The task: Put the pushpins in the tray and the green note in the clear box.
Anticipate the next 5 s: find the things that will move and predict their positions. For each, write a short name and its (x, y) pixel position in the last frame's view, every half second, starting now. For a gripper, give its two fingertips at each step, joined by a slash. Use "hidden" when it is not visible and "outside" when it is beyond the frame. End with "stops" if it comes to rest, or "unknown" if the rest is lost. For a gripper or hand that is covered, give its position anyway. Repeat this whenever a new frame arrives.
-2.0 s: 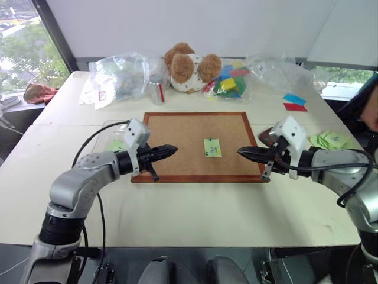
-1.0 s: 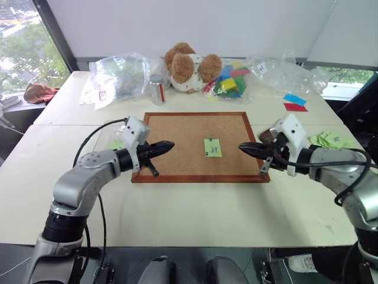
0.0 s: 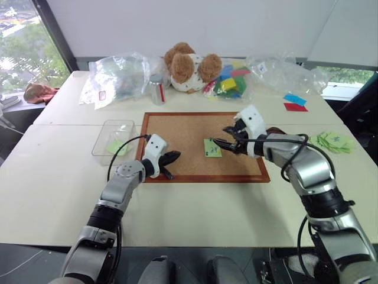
green pushpin: (210, 140) (207, 140) (206, 140) (206, 140) (206, 138) (239, 112) (264, 128) (265, 136) (265, 140) hidden (266, 140)
right gripper: (213, 140)/(223, 130) (206, 139)/(214, 132) (202, 141)/(210, 134) (201, 140)/(206, 137) (204, 138)/(206, 137) (236, 112)/(239, 110) (262, 128)/(265, 126) (261, 134)/(265, 130) (243, 136)/(250, 130) (215, 144)/(224, 138) (209, 151)/(215, 147)

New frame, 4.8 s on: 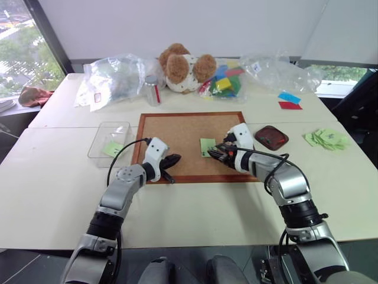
green paper note: (209, 148) (209, 148) (210, 148) (210, 148) (210, 148) (210, 148) (210, 148) (210, 148) (209, 148) (210, 149) (213, 137)
yellow pushpin: (215, 152) (215, 152) (221, 150) (245, 143) (269, 135) hidden hidden (269, 138) stops
dark green pushpin: (203, 154) (203, 154) (204, 154) (204, 154) (204, 154) (204, 154) (204, 154) (204, 154) (203, 154) (203, 154) (206, 143)
right gripper: (207, 151)/(216, 146) (211, 151)/(215, 148) (219, 149)/(222, 148) (243, 142)/(245, 141) (268, 135)/(269, 134) (261, 126)/(272, 123) (230, 133)/(243, 127) (205, 148)/(217, 140) (199, 156)/(210, 147) (201, 155)/(204, 152) (205, 143)/(206, 141)

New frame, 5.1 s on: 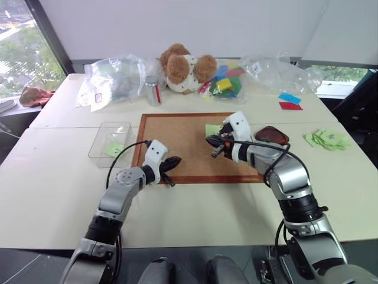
green paper note: (214, 134) (210, 131) (207, 128) (204, 125) (198, 131) (192, 131) (191, 128) (185, 127) (157, 115) (96, 122) (114, 148)
dark green pushpin: (207, 140) (204, 139) (201, 139) (200, 139) (205, 129) (270, 111) (265, 134) (263, 138) hidden hidden hidden
left gripper: (181, 158)/(180, 160) (197, 142)/(194, 146) (213, 126)/(207, 132) (220, 119)/(216, 124) (207, 125)/(206, 127) (201, 124)/(200, 125) (199, 121)/(198, 122) (194, 120)/(193, 121) (163, 104)/(162, 107) (99, 110)/(99, 114) (117, 117)/(115, 125)
right gripper: (206, 140)/(207, 138) (203, 139)/(204, 137) (200, 139)/(201, 137) (198, 139)/(200, 137) (203, 130)/(205, 128) (268, 111)/(270, 109) (262, 134)/(265, 133) (257, 135)/(264, 128) (224, 121)/(239, 111) (200, 134)/(212, 119) (200, 137)/(211, 122)

